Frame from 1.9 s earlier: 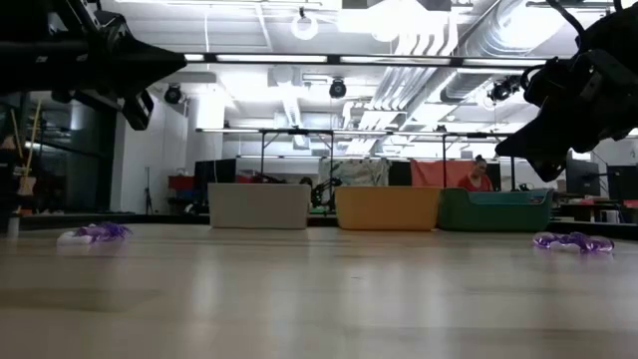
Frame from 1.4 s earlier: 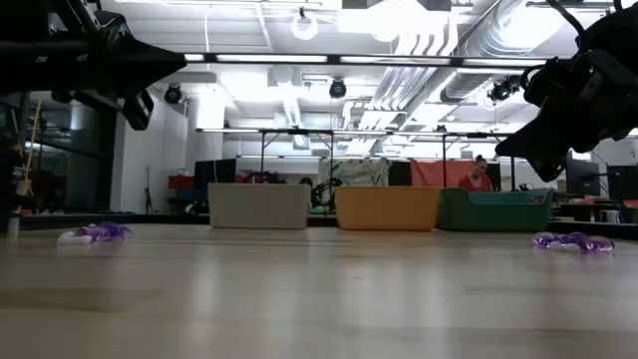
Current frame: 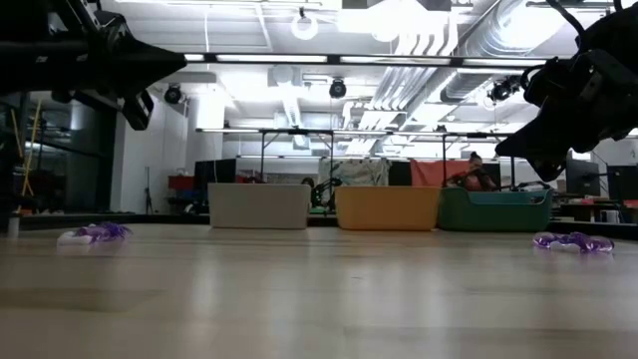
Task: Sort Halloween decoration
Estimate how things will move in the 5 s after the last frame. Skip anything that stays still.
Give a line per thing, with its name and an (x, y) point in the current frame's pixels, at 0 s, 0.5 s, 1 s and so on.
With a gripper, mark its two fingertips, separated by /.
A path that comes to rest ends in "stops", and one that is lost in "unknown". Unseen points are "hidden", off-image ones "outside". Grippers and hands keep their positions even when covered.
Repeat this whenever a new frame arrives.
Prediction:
shiny purple decoration: (543, 240) (543, 240) (543, 240) (543, 240) (543, 240) (543, 240) (543, 240) (543, 240) (543, 240) (543, 240) (514, 208)
robot's right gripper: (497, 154)/(497, 154) (497, 154)/(497, 154) (476, 127)/(476, 127) (467, 2)/(467, 2) (447, 66)/(447, 66) (544, 171)/(558, 177) (542, 222)/(557, 223) (534, 236)/(549, 234) (533, 237)/(540, 237) (534, 238)/(537, 237) (516, 224)/(516, 224)

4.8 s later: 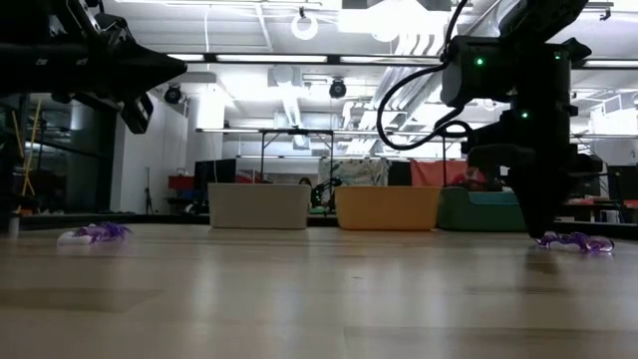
shiny purple decoration: (543, 239) (431, 125) (380, 46) (373, 29) (373, 25) (369, 57) (364, 98) hidden hidden hidden hidden
robot's left gripper: (186, 67)/(186, 67) (186, 67)/(186, 67) (186, 67)/(186, 67) (186, 67)/(186, 67) (190, 49)/(190, 49) (282, 1)/(282, 1) outside outside outside outside outside
robot's right gripper: (536, 237)/(536, 237) (420, 130)/(420, 130) (371, 31)/(371, 31) (370, 22)/(370, 22) (370, 22)/(370, 22) outside (353, 71)/(353, 71) (363, 168)/(363, 168) (384, 196)/(387, 197) (368, 162)/(381, 166) (389, 85)/(398, 101)

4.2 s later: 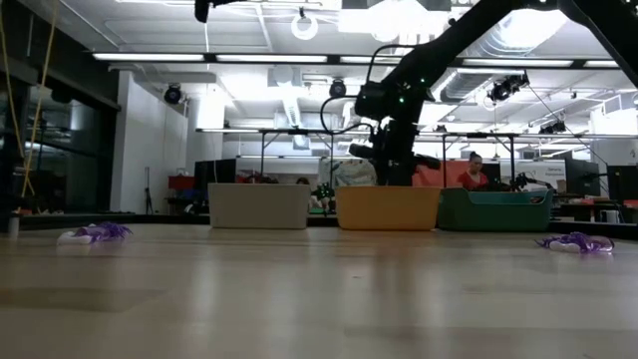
robot's left gripper: outside outside outside (266, 8)/(266, 8) (266, 8)/(266, 8) (266, 6)/(266, 6) (266, 7)/(266, 7) (267, 27)/(267, 27) (267, 30)/(267, 30) (266, 36)/(266, 36) (266, 36)/(266, 36)
robot's right gripper: (382, 196)/(391, 197) (370, 118)/(381, 125) (386, 33)/(389, 55) (363, 19)/(363, 36) (362, 28)/(362, 29) (363, 30)/(363, 31) (422, 91)/(422, 93) (631, 194)/(625, 200) (610, 232)/(606, 235) (598, 232)/(594, 234) (604, 241)/(597, 241)

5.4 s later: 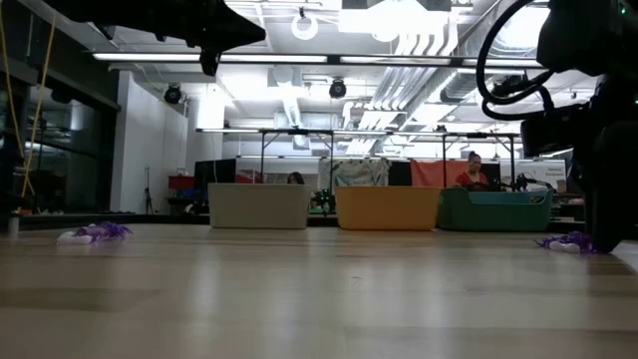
shiny purple decoration: (600, 244) (607, 210) (524, 139) (383, 42) (350, 25) (350, 26) hidden hidden hidden hidden hidden
robot's left gripper: (266, 36)/(266, 36) (266, 39)/(266, 39) (267, 29)/(267, 29) outside outside outside outside outside (269, 2)/(269, 2) (269, 2)/(269, 2) (269, 13)/(269, 13)
robot's right gripper: (600, 254)/(596, 252) (617, 238)/(617, 238) (485, 123)/(485, 123) (353, 35)/(353, 35) (348, 32)/(348, 32) (348, 32)/(348, 32) (354, 112)/(354, 112) (376, 196)/(376, 196) (379, 214)/(380, 214) (374, 213)/(383, 215) (355, 126)/(362, 133)

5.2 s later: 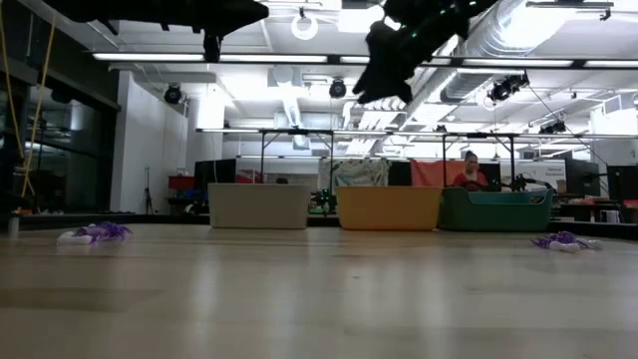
shiny purple decoration: (96, 233) (96, 233) (96, 233) (96, 233) (96, 233) (96, 233) (97, 234) (99, 236) (96, 232) (152, 171) (251, 75)
robot's left gripper: (269, 13)/(269, 13) (269, 14)/(269, 14) (269, 15)/(269, 15) (251, 60)/(252, 55) (121, 150)/(116, 138) (113, 196)/(97, 193) (110, 225)/(96, 227) (104, 233)/(97, 234) (106, 232)/(106, 232) (171, 155)/(171, 155) (288, 47)/(288, 47)
robot's right gripper: (356, 94)/(361, 103) (370, 33)/(369, 35) (368, 26)/(368, 26) (369, 34)/(369, 34) (371, 49)/(371, 49) (373, 65)/(373, 65) (377, 75)/(377, 75) (380, 83)/(380, 83) (381, 85)/(381, 85) (381, 84)/(381, 84) (372, 52)/(372, 52)

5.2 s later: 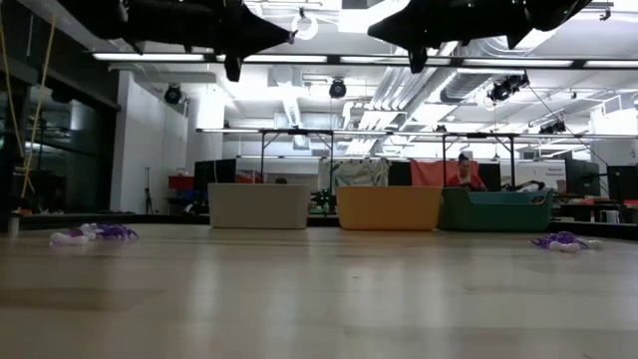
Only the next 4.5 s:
shiny purple decoration: (290, 37) (291, 34) (325, 83) (356, 146) (351, 178) (349, 178) hidden hidden hidden hidden
robot's left gripper: (289, 36)/(289, 36) (290, 34)/(290, 34) (320, 82)/(320, 82) (363, 146)/(363, 146) (352, 175)/(352, 175) (351, 175)/(352, 175) (349, 164)/(355, 163) (337, 87)/(337, 86) (287, 31)/(287, 31) (266, 11)/(266, 11)
robot's right gripper: (368, 32)/(368, 32) (368, 31)/(368, 31) (367, 24)/(367, 24) (367, 10)/(367, 10) stops

